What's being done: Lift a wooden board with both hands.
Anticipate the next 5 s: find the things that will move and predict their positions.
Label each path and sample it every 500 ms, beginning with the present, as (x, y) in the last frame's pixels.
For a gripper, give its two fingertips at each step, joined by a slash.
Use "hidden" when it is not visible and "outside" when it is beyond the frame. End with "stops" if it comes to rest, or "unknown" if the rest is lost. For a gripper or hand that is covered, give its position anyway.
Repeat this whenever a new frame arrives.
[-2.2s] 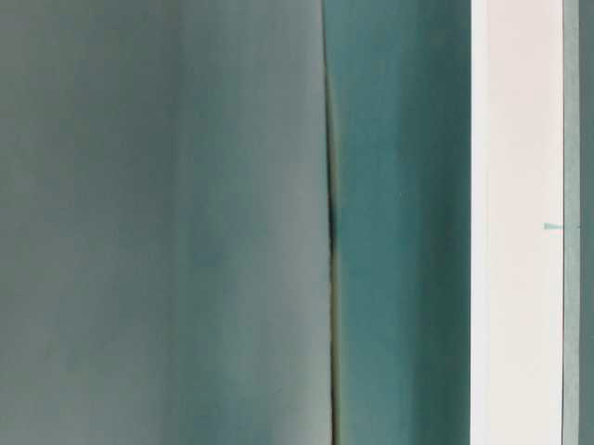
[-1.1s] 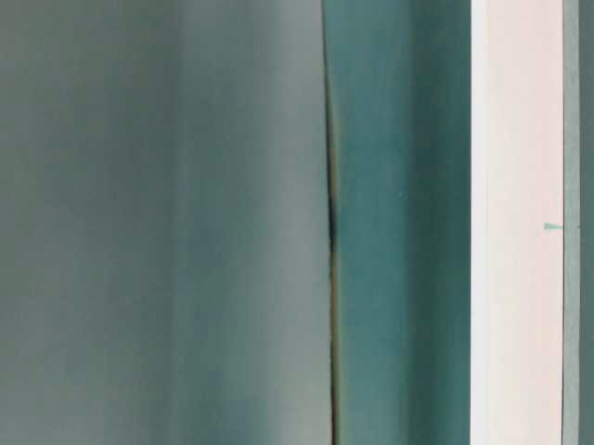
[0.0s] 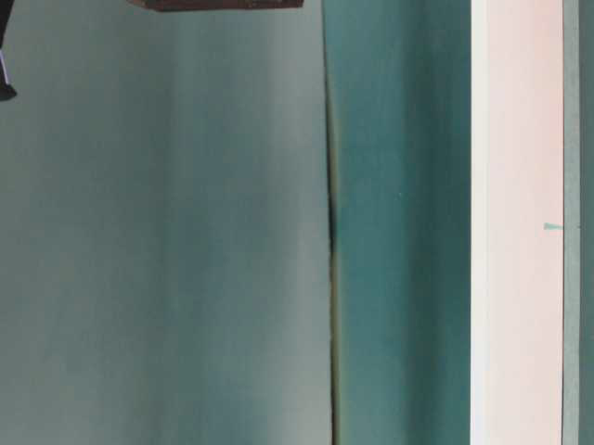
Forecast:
white wooden board: (517, 224) (517, 224) (517, 224) (517, 224) (517, 224) (517, 224) (517, 224) (517, 224) (494, 223) (466, 222) (413, 221)
left gripper: outside outside outside (456, 442)/(410, 442) (528, 443)/(496, 441) (541, 443)/(509, 443) outside outside outside outside outside
right gripper: (303, 2)/(295, 0) (313, 4)/(307, 13) (368, 1)/(347, 16) (466, 1)/(424, 17) (530, 2)/(499, 15) (542, 0)/(513, 9) (541, 0)/(523, 1) outside outside outside outside

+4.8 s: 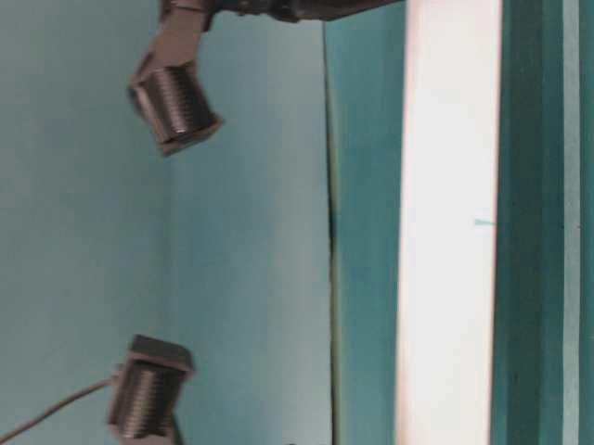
white wooden board: (448, 222) (354, 220) (263, 218) (183, 217) (98, 210) (7, 218) hidden hidden (39, 218) (154, 216) (289, 211)

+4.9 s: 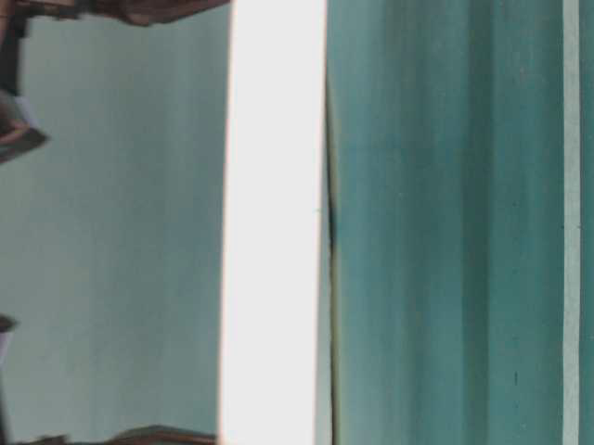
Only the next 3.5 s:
white wooden board: (271, 210) (356, 213) (427, 219) (476, 223) (495, 224) (503, 224) (510, 224) (513, 224)
left gripper: (277, 443)/(269, 443) (364, 443)/(357, 443) (438, 442)/(431, 442) (487, 443)/(479, 443) outside outside outside outside
right gripper: outside outside (459, 0)/(452, 3) (481, 0)/(474, 4) (500, 0)/(493, 4) (508, 0)/(501, 3) (517, 0)/(509, 3) (522, 0)/(514, 3)

